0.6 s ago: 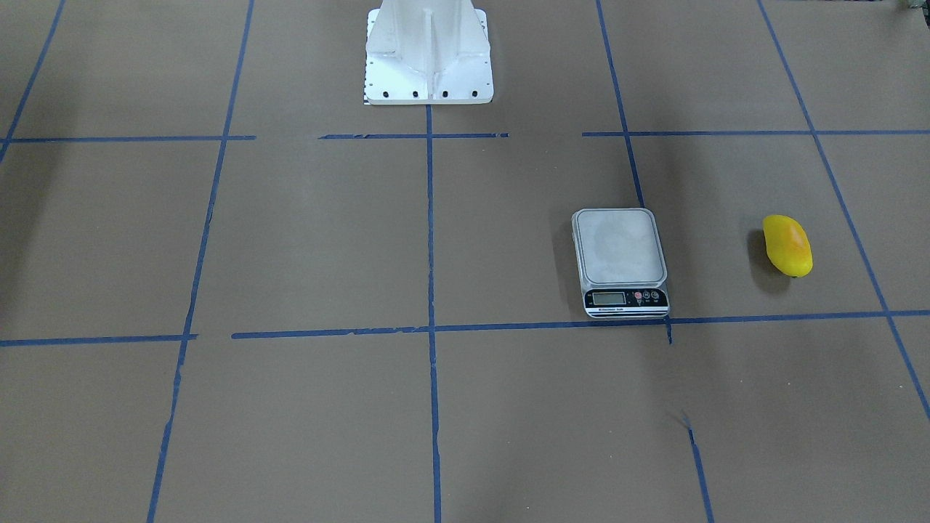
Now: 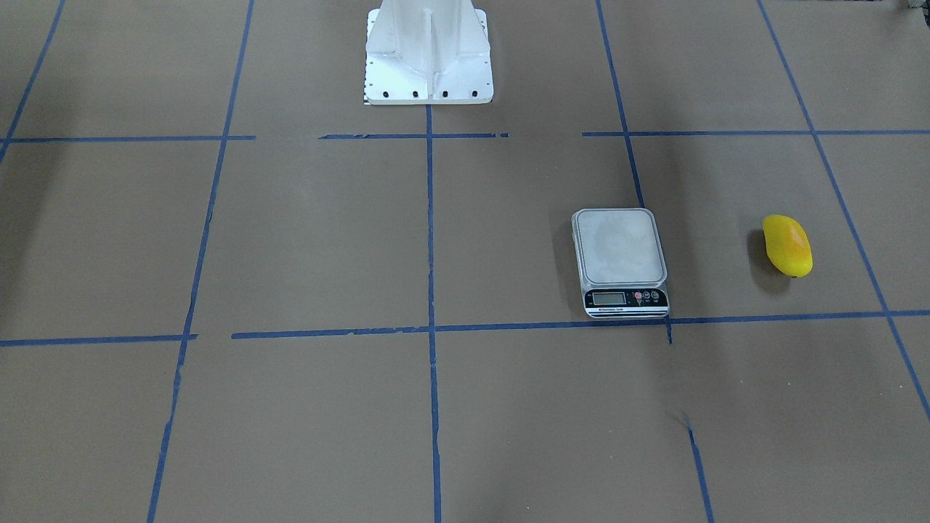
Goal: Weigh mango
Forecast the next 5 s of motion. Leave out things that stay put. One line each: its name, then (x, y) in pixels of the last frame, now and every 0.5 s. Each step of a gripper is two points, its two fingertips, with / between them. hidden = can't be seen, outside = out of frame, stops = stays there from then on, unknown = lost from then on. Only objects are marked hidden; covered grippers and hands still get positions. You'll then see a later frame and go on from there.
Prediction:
yellow mango: (788, 245) (788, 245) (788, 245) (788, 245) (788, 245) (787, 245) (784, 243) (751, 243) (706, 245) (667, 245) (654, 243)
black robot gripper: outside outside outside outside outside (766, 235)/(807, 236) (764, 234)/(804, 233) (730, 235)/(771, 233) (684, 236)/(725, 234) (645, 237)/(686, 235) (653, 237)/(692, 234)

